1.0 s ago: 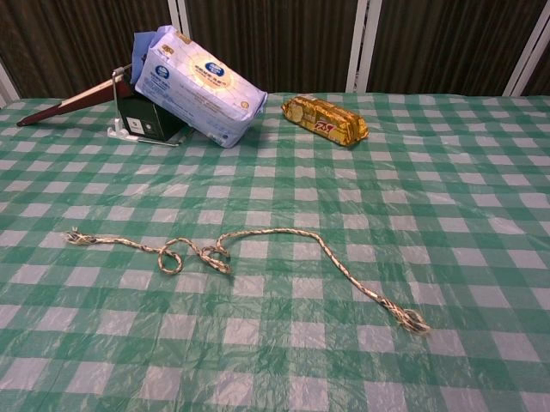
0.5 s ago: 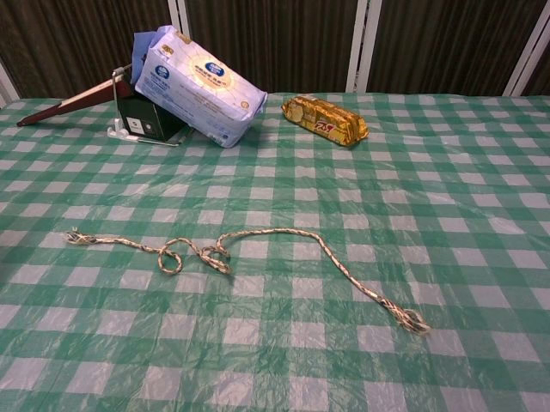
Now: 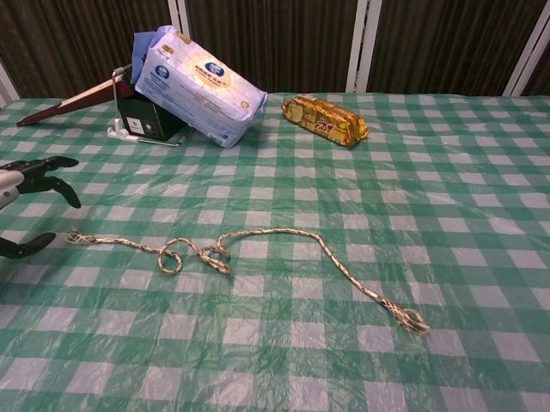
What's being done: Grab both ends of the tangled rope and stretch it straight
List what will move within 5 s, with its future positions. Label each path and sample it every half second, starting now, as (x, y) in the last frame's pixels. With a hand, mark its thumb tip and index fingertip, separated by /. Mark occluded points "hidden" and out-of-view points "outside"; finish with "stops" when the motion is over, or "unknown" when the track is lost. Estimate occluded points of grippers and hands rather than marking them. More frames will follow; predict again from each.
beige twisted rope: (243, 257) (243, 257) (243, 257) (243, 257) (242, 257) (241, 257) (238, 256) (235, 255) (232, 255) (229, 255) (237, 250)
left robot hand: (54, 235)/(78, 206) (79, 244)/(96, 223) (86, 248)/(96, 233) (88, 244)/(91, 236) (82, 242)/(83, 235) (75, 236)/(75, 228) (67, 231)/(68, 224) (61, 226)/(62, 219) (58, 224)/(59, 217) (53, 221)/(54, 215) (45, 212)/(46, 205)
right robot hand: outside outside outside outside outside (471, 298)/(447, 269) (434, 317)/(413, 288) (410, 324)/(390, 297) (407, 322)/(399, 312) (410, 322)/(414, 314) (457, 271)/(466, 266)

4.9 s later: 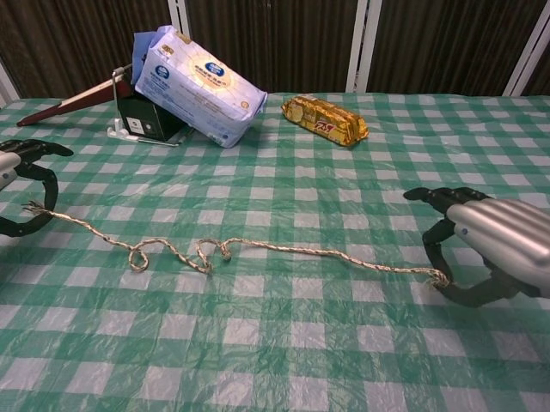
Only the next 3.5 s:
beige twisted rope: (231, 251) (262, 242) (297, 221) (312, 231) (321, 233) (323, 231) (332, 232) (331, 233)
left robot hand: (48, 215)/(49, 209) (33, 198)/(34, 191) (26, 191)/(27, 184) (39, 205)/(41, 198) (46, 216)/(60, 198) (43, 224)/(60, 173) (17, 211)/(38, 153) (22, 212)/(44, 150)
right robot hand: (439, 284)/(447, 279) (530, 221)/(541, 214) outside outside outside outside outside outside

